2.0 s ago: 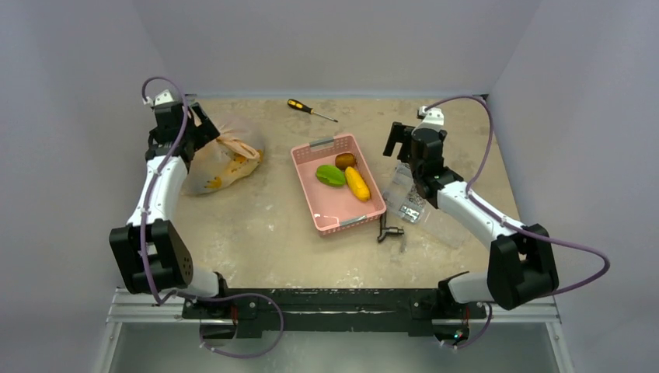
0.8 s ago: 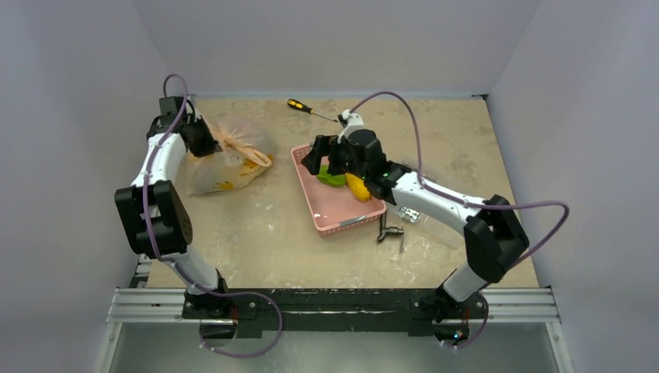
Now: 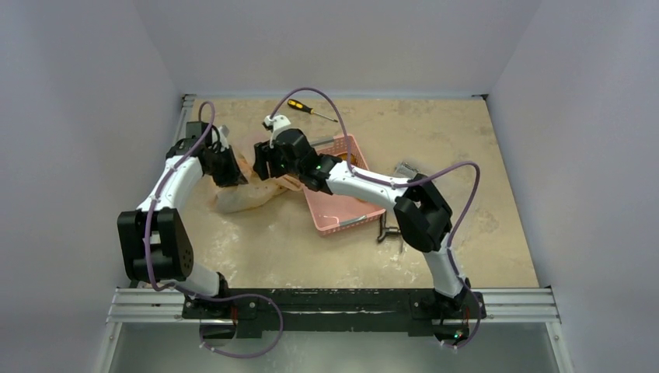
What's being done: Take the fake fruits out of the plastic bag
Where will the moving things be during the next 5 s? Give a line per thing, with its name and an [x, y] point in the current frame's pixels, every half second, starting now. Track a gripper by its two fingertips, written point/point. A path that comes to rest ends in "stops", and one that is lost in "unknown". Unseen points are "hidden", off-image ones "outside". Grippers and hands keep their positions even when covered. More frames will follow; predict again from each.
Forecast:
translucent orange plastic bag: [250, 181] [249, 183] [247, 179] [245, 173] [248, 175] [249, 175] [248, 174] [245, 176] [241, 187] [239, 192] [240, 192]
robot's left gripper: [247, 183]/[247, 183] [250, 184]/[250, 184] [250, 177]/[250, 177] [225, 173]/[225, 173] [217, 176]/[231, 172] [227, 138]/[246, 136] [244, 151]/[250, 151] [241, 151]/[241, 151] [220, 148]/[220, 148] [230, 147]/[230, 147] [235, 147]/[235, 147]
robot's right gripper: [253, 167]/[267, 161] [250, 165]/[264, 165] [250, 153]/[250, 153] [251, 126]/[251, 126] [254, 120]/[254, 120] [256, 127]/[256, 127] [255, 125]/[255, 125] [252, 114]/[252, 114] [265, 109]/[265, 109] [265, 96]/[272, 100] [235, 138]/[246, 142]

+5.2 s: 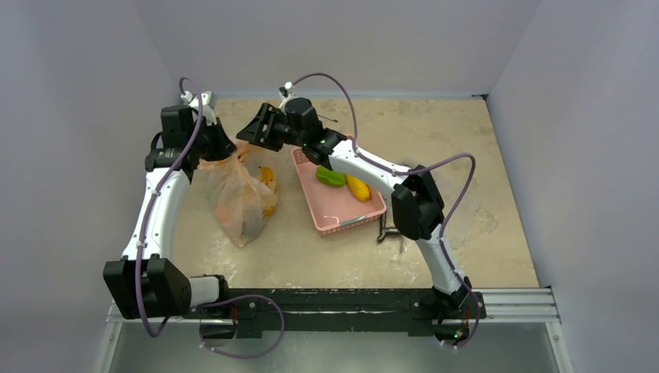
translucent orange plastic bag: [241, 193] [241, 193] [242, 194] [245, 176] [251, 157] [251, 159] [253, 160] [254, 159] [255, 156] [257, 155] [255, 161]
robot's left gripper: [235, 147]/[235, 147] [236, 148]/[236, 148] [235, 154]/[235, 154] [218, 152]/[218, 152] [215, 148]/[215, 148] [216, 150]/[216, 150] [215, 151]/[224, 150] [202, 144]/[233, 140] [223, 127]/[232, 126] [250, 160]/[250, 160] [236, 154]/[260, 153]
robot's right gripper: [237, 136]/[247, 141] [238, 144]/[245, 148] [238, 141]/[238, 141] [248, 108]/[248, 108] [267, 90]/[267, 90] [268, 71]/[288, 76] [250, 128]/[268, 104] [248, 116]/[267, 93] [243, 97]/[251, 89] [245, 70]/[245, 70] [238, 83]/[256, 79]

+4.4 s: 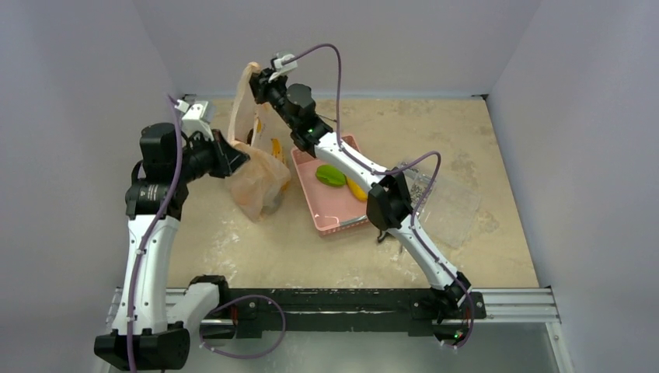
robot's left gripper: [248, 155]/[248, 155] [238, 158]/[262, 157] [185, 117]/[214, 106] [207, 120]/[225, 107] [227, 135]/[240, 120] [245, 141]/[258, 130] [262, 144]/[266, 142] [249, 140]/[249, 140] [243, 132]/[243, 132] stops
robot's right gripper: [244, 73]/[244, 73] [238, 81]/[253, 78] [248, 102]/[275, 91] [245, 157]/[262, 137] [228, 144]/[246, 124] [257, 147]/[257, 147] [265, 149]/[265, 149] [266, 198]/[267, 198] [256, 228]/[272, 213] [249, 166]/[263, 134] [230, 159]/[242, 139]

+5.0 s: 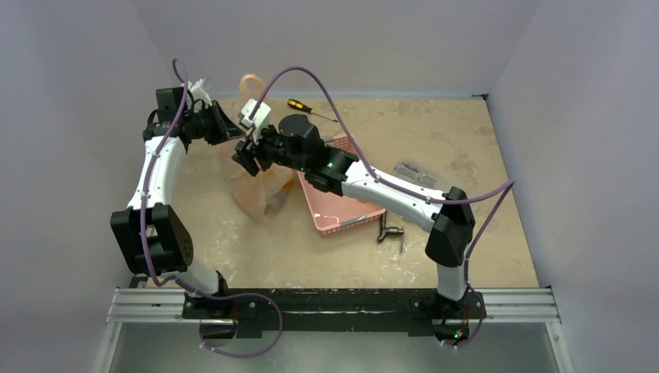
translucent orange plastic bag: [257, 157] [263, 156] [263, 155] [261, 147] [258, 142] [257, 142] [256, 143] [256, 144] [253, 145] stops
robot's left gripper: [244, 133]/[244, 133] [237, 139]/[252, 132] [253, 137]/[253, 137] [248, 98]/[248, 98] [227, 133]/[246, 125] [231, 140]/[247, 135] [236, 139]/[238, 139] [231, 142]/[231, 142] [220, 144]/[220, 144] [224, 171]/[247, 157] [244, 160]/[244, 160]
robot's right gripper: [232, 156]/[242, 140] [275, 142]/[275, 142] [275, 150]/[275, 150] [257, 172]/[257, 172] [236, 225]/[254, 220] [257, 182]/[277, 176] [237, 157]/[261, 146] [247, 172]/[258, 165] [275, 195]/[276, 195] [263, 182]/[264, 182] [254, 189]/[271, 174]

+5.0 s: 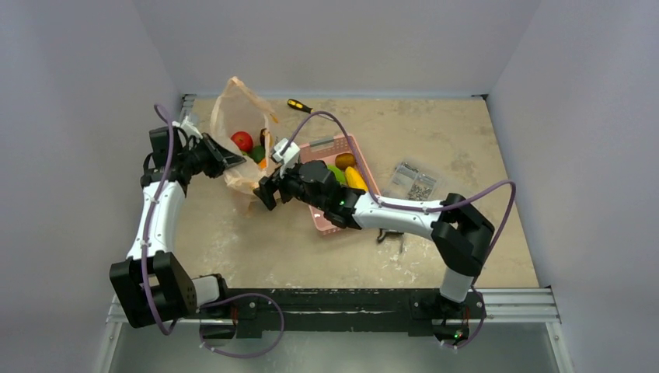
translucent orange plastic bag: [248, 144] [250, 144] [252, 144] [253, 138] [247, 144] [248, 157] [246, 160] [247, 160] [250, 157] [256, 153] [258, 148]
orange fake fruit: [261, 166] hidden hidden hidden [245, 174] [254, 177] [254, 178] [254, 178] hidden hidden hidden
robot's left gripper: [244, 159]/[244, 159] [243, 149]/[243, 149] [243, 148]/[243, 148] [231, 126]/[231, 126] [233, 139]/[233, 139] [228, 143]/[228, 143] [225, 144]/[225, 144] [225, 145]/[225, 145] [222, 144]/[222, 144] [216, 134]/[219, 132] [220, 160]/[238, 146]
robot's right gripper: [253, 191]/[271, 172] [256, 148]/[280, 150] [246, 169]/[262, 189] [242, 165]/[242, 165] [231, 196]/[231, 196] [241, 217]/[251, 210] [255, 191]/[280, 177] [239, 136]/[268, 121] [259, 97]/[259, 97] [252, 89]/[267, 85] [257, 103]/[288, 97]

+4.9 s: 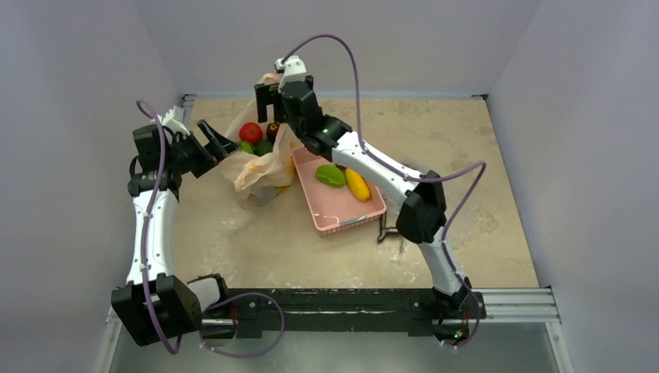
translucent orange plastic bag: [258, 148] [254, 143] [248, 138] [243, 145] [239, 150] [246, 154] [250, 155] [250, 155] [250, 158] [254, 161] [261, 168]
orange fake fruit: hidden hidden [261, 162] [256, 165] [253, 167] [248, 171] [245, 172] [246, 172] [246, 174] [249, 174] [256, 173]
robot's left gripper: [221, 160]/[239, 146] [213, 177]/[230, 155] [231, 162]/[235, 152] [229, 140]/[229, 140] [231, 164]/[231, 164] [229, 178]/[229, 178] [227, 190]/[227, 190] [225, 191]/[225, 191] [227, 191]/[227, 191] [229, 191]/[229, 191] [238, 212]/[238, 212]
robot's right gripper: [257, 102]/[288, 96] [264, 142]/[286, 152] [257, 164]/[264, 177] [248, 184]/[248, 184] [252, 198]/[265, 195] [231, 152]/[233, 151] [248, 157]/[249, 156] [253, 155]/[268, 145] [252, 170]/[272, 153] [253, 164]/[262, 158] [259, 156]/[259, 156]

